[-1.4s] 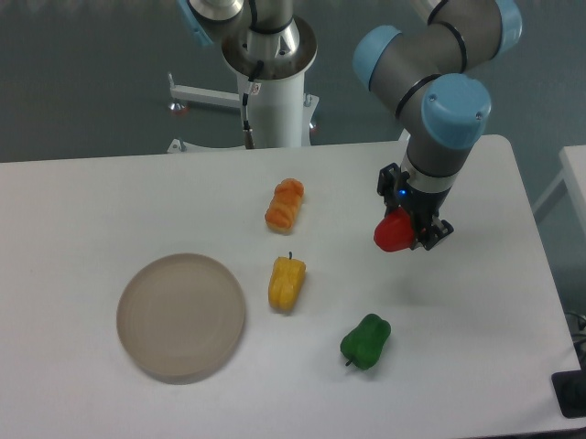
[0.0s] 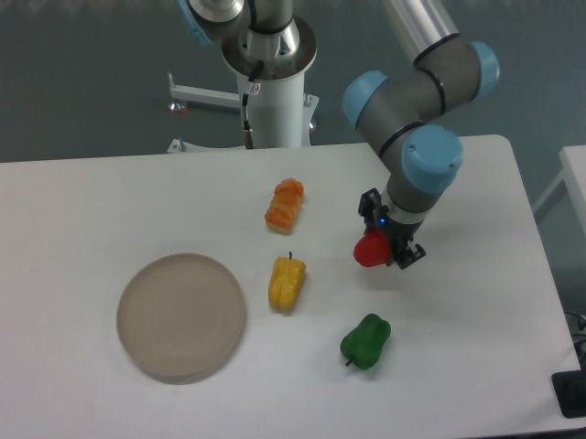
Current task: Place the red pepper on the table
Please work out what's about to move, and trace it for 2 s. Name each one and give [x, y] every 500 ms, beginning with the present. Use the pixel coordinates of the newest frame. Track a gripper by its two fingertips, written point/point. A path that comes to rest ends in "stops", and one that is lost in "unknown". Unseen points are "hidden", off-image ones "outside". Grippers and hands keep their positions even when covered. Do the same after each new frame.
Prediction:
red pepper: [374, 249] [365, 251] [357, 254] [350, 256] [350, 257]
robot gripper: [369, 231]/[390, 263] [370, 231]/[396, 267] [370, 231]/[403, 271] [374, 230]/[411, 273] [385, 224]/[422, 270]

